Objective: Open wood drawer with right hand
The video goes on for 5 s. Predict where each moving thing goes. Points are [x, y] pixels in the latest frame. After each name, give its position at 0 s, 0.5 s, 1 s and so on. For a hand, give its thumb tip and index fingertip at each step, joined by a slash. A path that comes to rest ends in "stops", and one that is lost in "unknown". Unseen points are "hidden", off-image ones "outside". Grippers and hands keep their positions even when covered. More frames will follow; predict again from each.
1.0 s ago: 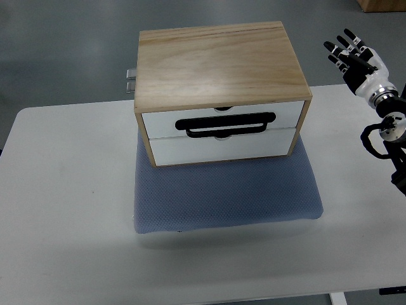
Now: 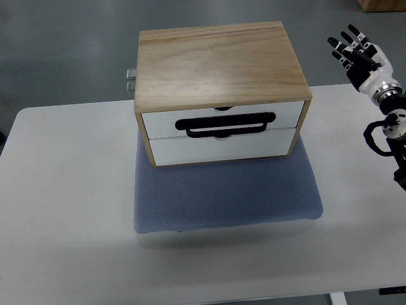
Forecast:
white-fronted wooden drawer with black handle: [223, 119] [223, 119] [223, 119] [223, 119] [223, 119] [223, 119] [223, 119] [223, 119] [223, 119] [226, 128] [228, 134]
right robot hand: [329, 39]/[350, 26] [330, 39]/[351, 26] [350, 22]/[372, 7] outside outside outside outside [235, 154]/[195, 123] [241, 159]/[204, 128] [251, 173]/[210, 146] [258, 185]/[213, 159]

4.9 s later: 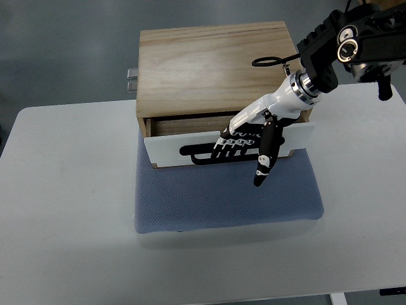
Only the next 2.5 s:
right robot hand: [257, 184]/[212, 159] [263, 188]/[215, 161] [246, 157]/[193, 124] outside outside outside

